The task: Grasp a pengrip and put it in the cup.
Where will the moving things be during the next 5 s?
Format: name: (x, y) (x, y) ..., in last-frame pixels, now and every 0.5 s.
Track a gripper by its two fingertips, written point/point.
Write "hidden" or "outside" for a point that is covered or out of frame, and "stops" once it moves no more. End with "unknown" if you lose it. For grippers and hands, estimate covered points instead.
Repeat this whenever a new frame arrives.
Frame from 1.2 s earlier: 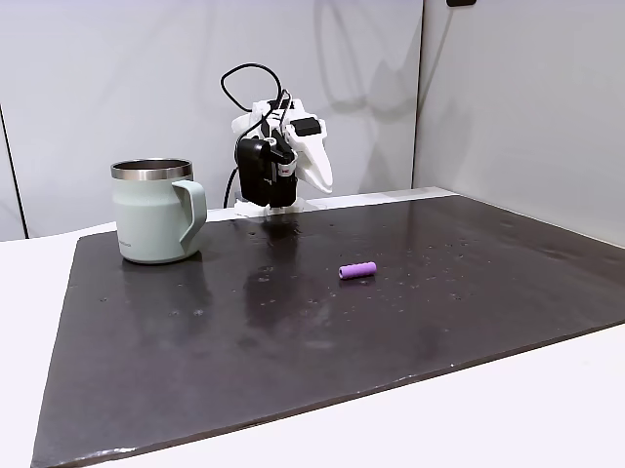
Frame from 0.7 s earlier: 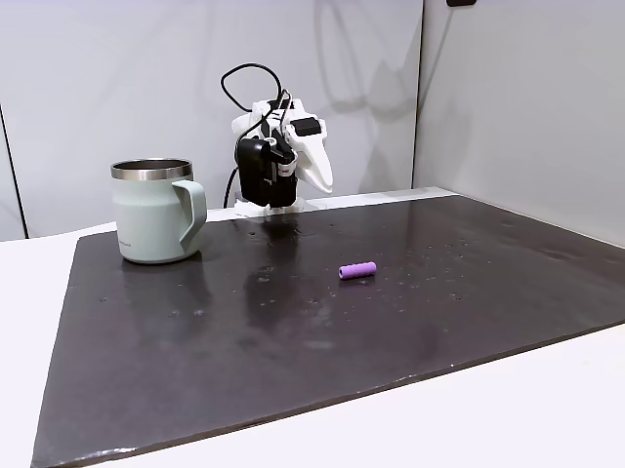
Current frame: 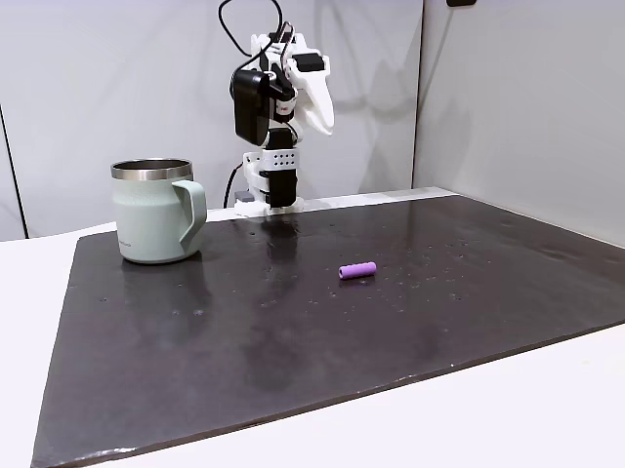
purple pen grip: (357, 270) (357, 270) (357, 270) (357, 270) (357, 270) (354, 265) (341, 159) (274, 123) (194, 111) (147, 129) hidden
white robot gripper: (332, 125)/(330, 134) (343, 130)/(331, 143) (356, 182)/(335, 190) (370, 237)/(341, 235) (373, 276)/(345, 267) (357, 271)/(346, 266) (339, 161)/(332, 157) (270, 125)/(269, 121) (188, 113)/(195, 111) (131, 109)/(152, 116) (104, 100)/(142, 123)

